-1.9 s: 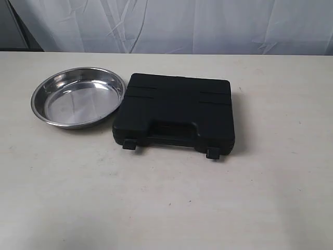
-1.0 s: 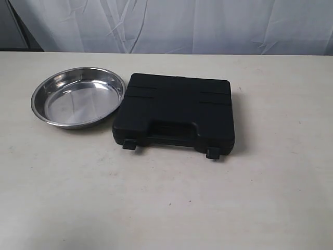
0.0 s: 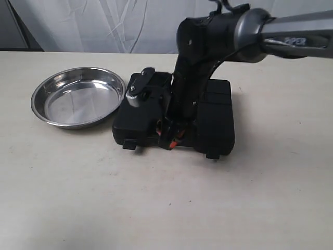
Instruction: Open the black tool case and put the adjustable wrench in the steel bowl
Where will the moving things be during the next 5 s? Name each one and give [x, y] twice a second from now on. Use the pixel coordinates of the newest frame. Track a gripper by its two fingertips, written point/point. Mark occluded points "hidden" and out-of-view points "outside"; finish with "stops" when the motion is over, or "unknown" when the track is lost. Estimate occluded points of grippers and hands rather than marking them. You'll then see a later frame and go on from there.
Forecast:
black tool case: [174, 115] [174, 115] [174, 114] [174, 116] [175, 119] [175, 121] [177, 124] [179, 126] [182, 129] stops
robot's right gripper: [165, 146]/[173, 129] [168, 145]/[171, 135] [169, 141]/[171, 133] [166, 114]/[169, 106] [170, 90]/[170, 90] [157, 153]/[167, 137] [163, 156]/[167, 148] [162, 160]/[166, 153] [161, 158]/[165, 152] [159, 156]/[163, 150] [156, 156]/[161, 149]

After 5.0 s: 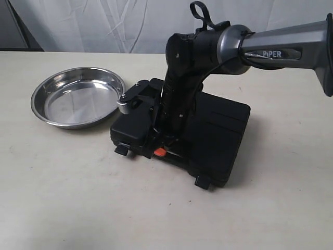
black tool case: [181, 131] [181, 131] [181, 130] [180, 134] [180, 137] [179, 138] [179, 137] [179, 136] [186, 125] [193, 114] [193, 121]
robot's right gripper: [156, 156]/[161, 149] [159, 163]/[164, 157] [156, 151]/[160, 145] [152, 172]/[157, 166] [157, 172]/[160, 166] [159, 173]/[163, 165] [159, 171]/[163, 165] [158, 158]/[162, 152] [177, 87]/[181, 79] [206, 26]/[210, 19] [240, 3]/[240, 3]

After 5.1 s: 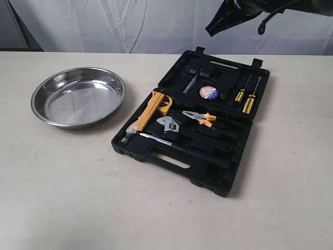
robot's right gripper: [239, 7]/[239, 7] [167, 109]/[167, 109] [223, 130]/[223, 130] [174, 106]/[174, 106] [179, 126]/[182, 123] [179, 135]/[189, 121] [183, 141]/[193, 127] [184, 145]/[194, 132] [187, 148]/[196, 134] [187, 143]/[192, 135] [188, 142]/[194, 135]

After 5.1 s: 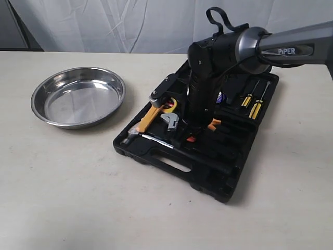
black-handled adjustable wrench: [198, 135] [190, 113] [137, 73] [85, 75] [81, 85] [82, 96] [86, 100] [89, 105] [92, 109] stops
round steel bowl: [79, 97] [79, 97] [79, 97] [79, 98] [79, 99] [88, 104] stops
robot's right gripper: [188, 141]/[194, 133] [188, 127]/[194, 119] [129, 74]/[136, 66] [70, 70]/[78, 63] [70, 82]/[78, 76] [72, 97]/[80, 91] [78, 100]/[86, 95] [78, 103]/[89, 96] [93, 64]/[93, 64] [219, 64]/[219, 64] [240, 55]/[240, 55]

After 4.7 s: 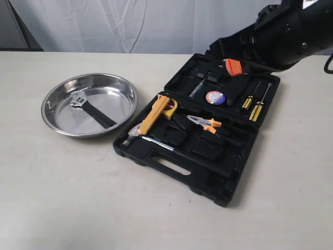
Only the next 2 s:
robot's right gripper: [224, 67]/[224, 67] [262, 40]/[262, 40] outside outside outside

